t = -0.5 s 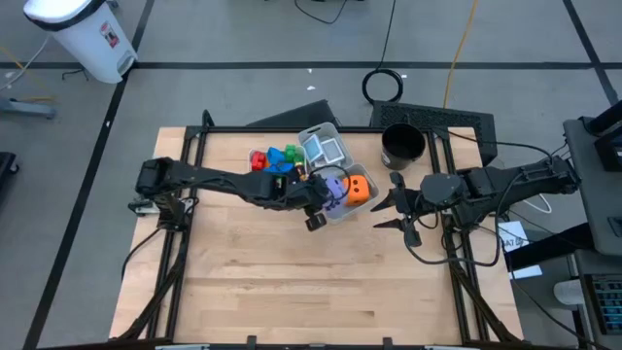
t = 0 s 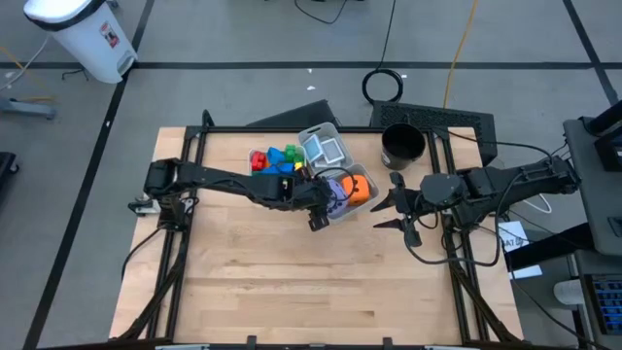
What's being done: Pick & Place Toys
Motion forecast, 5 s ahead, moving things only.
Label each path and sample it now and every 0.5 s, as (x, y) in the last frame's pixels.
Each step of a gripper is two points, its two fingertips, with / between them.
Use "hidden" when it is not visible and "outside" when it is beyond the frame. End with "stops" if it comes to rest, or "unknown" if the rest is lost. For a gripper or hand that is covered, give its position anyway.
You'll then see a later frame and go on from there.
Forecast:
robot's left gripper: (321, 189)/(328, 205) (323, 178)/(333, 202) (325, 191)/(333, 213) (318, 174)/(325, 199) (238, 158)/(237, 187) (255, 192)/(252, 218) stops
robot's right gripper: (375, 223)/(372, 211) (375, 223)/(372, 211) (375, 223)/(372, 211) (375, 222)/(373, 210) (417, 199)/(415, 187) (397, 206)/(397, 195) (401, 213)/(399, 203) (391, 221)/(390, 211) stops

